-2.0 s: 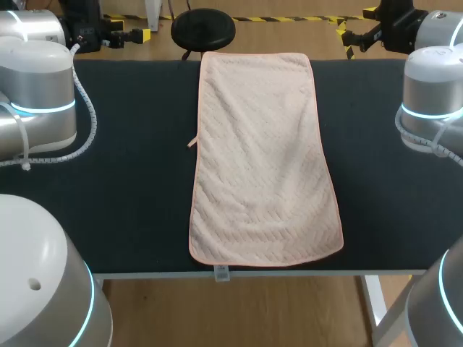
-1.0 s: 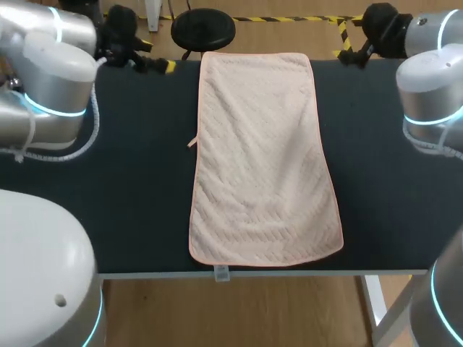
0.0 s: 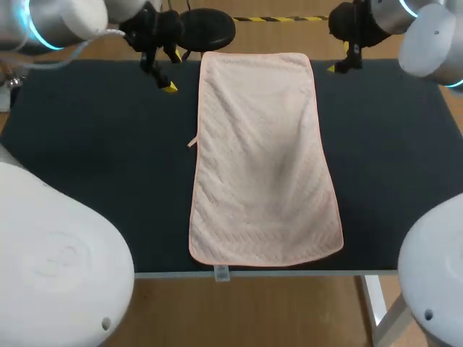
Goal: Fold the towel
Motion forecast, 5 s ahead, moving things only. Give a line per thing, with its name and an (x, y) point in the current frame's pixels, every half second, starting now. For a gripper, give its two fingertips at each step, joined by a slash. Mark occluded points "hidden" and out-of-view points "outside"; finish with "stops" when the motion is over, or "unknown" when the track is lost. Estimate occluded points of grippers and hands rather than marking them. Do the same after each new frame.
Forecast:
pink towel: (262, 160) (262, 160) (262, 160) (262, 160) (262, 160) (262, 160) (262, 160) (262, 159) (263, 154) (261, 135) (256, 58)
robot's left gripper: (180, 64)/(176, 90) (191, 80)/(189, 105) (204, 98)/(203, 122) (209, 110)/(208, 132) (208, 118)/(209, 139) (209, 120)/(210, 141) (209, 122)/(209, 143) (209, 128)/(210, 135) (212, 116)/(212, 117) (204, 63)/(204, 63) outside
robot's right gripper: (329, 71)/(330, 39) (324, 96)/(324, 68) (323, 111)/(322, 84) (322, 124)/(319, 98) (317, 132)/(314, 108) (314, 140)/(310, 117) (312, 144)/(308, 122) (315, 137)/(313, 130) (317, 116)/(317, 116) (320, 64)/(320, 63) outside

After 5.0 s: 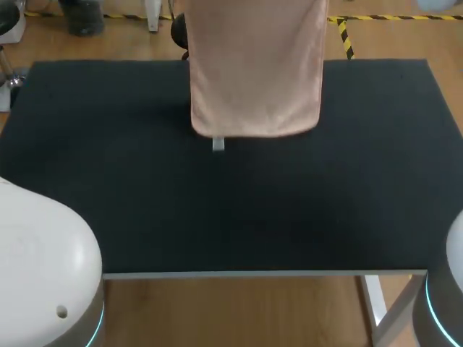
pink towel: (256, 58) (252, 18) (253, 51) (254, 84) (256, 112) (257, 137) (257, 142) stops
robot's left gripper: outside outside outside (183, 44)/(183, 44) (185, 83)/(185, 84) (191, 106)/(191, 106) (195, 109)/(195, 109) (196, 91)/(197, 103) (184, 67)/(181, 89) (172, 82)/(172, 105) (173, 84)/(173, 108)
robot's right gripper: outside outside outside (334, 39)/(334, 38) (328, 85)/(327, 85) (327, 109)/(327, 108) (318, 113)/(318, 113) (317, 98)/(319, 80) (325, 87)/(329, 55) stops

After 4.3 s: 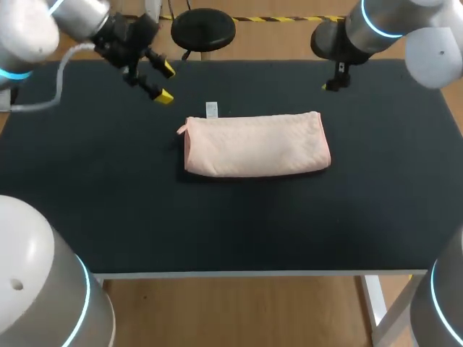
robot's left gripper: (174, 77)/(173, 99) (173, 85)/(172, 109) stops
robot's right gripper: (325, 88)/(328, 56) (326, 89)/(327, 56) (325, 88)/(328, 55) (324, 84)/(338, 60) (321, 98)/(343, 87) (318, 100)/(341, 105) (317, 130)/(334, 144) (311, 129)/(324, 147) (302, 128)/(314, 148) (295, 133)/(303, 147) (293, 134)/(294, 135)

